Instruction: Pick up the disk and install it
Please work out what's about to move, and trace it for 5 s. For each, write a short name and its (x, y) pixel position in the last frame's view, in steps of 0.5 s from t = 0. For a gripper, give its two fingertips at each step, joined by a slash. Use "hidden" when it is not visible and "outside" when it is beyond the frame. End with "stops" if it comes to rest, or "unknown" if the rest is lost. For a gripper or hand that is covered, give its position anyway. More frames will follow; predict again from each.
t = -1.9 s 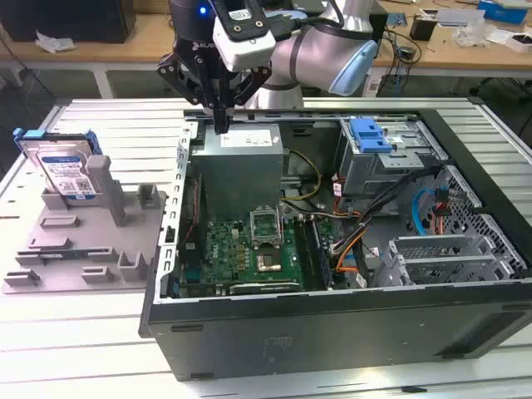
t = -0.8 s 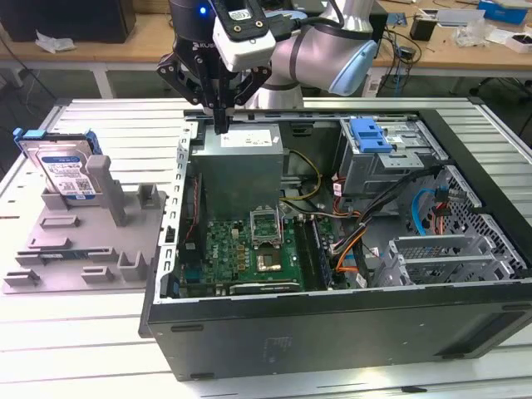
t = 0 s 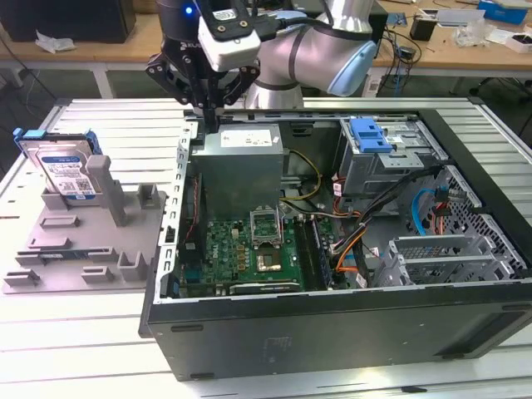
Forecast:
gripper: (211, 127)/(211, 127) (199, 127)/(198, 127) (185, 125)/(185, 125) (169, 123)/(169, 123) (157, 120)/(157, 120) (142, 119)/(142, 119) (127, 117)/(127, 117) (110, 116)/(109, 116) (94, 115)/(93, 115) (76, 114)/(76, 114) (65, 113)/(65, 113)

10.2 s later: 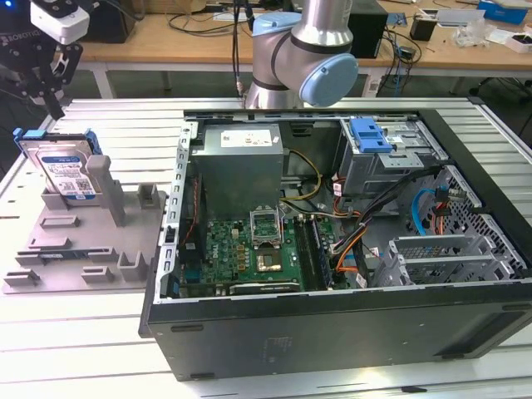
gripper: (52, 112)/(51, 112) (51, 113)/(51, 113) (51, 114)/(50, 114) (50, 115)/(50, 115) (50, 116)/(50, 116) (55, 113)/(45, 121) (56, 109)/(42, 124) (55, 109)/(43, 124) (51, 105)/(40, 120) (45, 106)/(34, 120) (37, 108)/(27, 122)

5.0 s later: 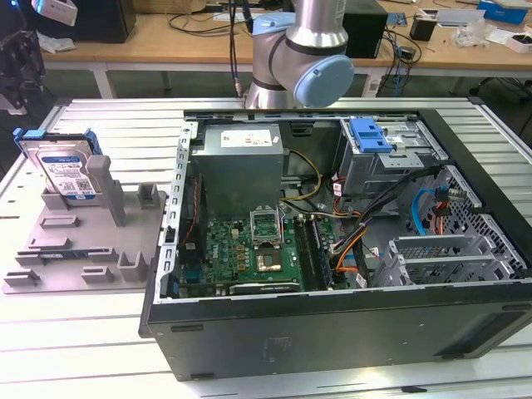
gripper: (37, 108)/(27, 122) (33, 110)/(22, 124) (33, 111)/(23, 126) (33, 113)/(23, 128) (33, 116)/(23, 130) (33, 117)/(24, 132) (33, 118)/(24, 132) (33, 118)/(24, 133) (34, 119)/(25, 134) stops

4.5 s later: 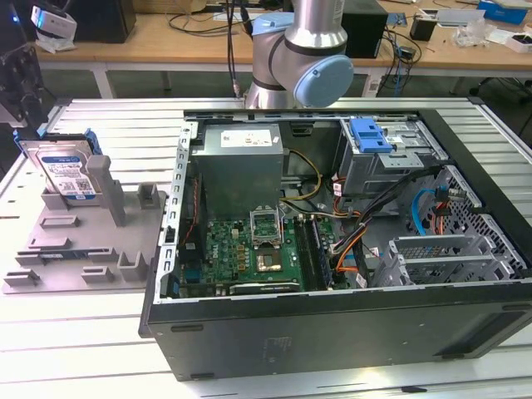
gripper: (35, 120)/(26, 135) (36, 122)/(27, 137) (37, 123)/(28, 138) (38, 124)/(28, 139) (38, 125)/(28, 140) (39, 126)/(29, 141) (40, 128)/(30, 143) (41, 129)/(30, 144) stops

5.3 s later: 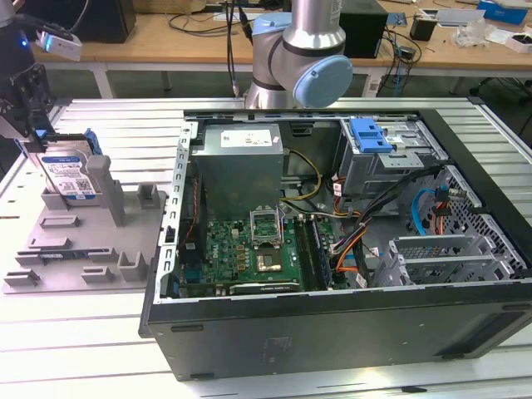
gripper: (43, 134)/(33, 149) (44, 137)/(34, 151) (45, 138)/(35, 153) (45, 139)/(35, 154) (46, 141)/(36, 156) stops

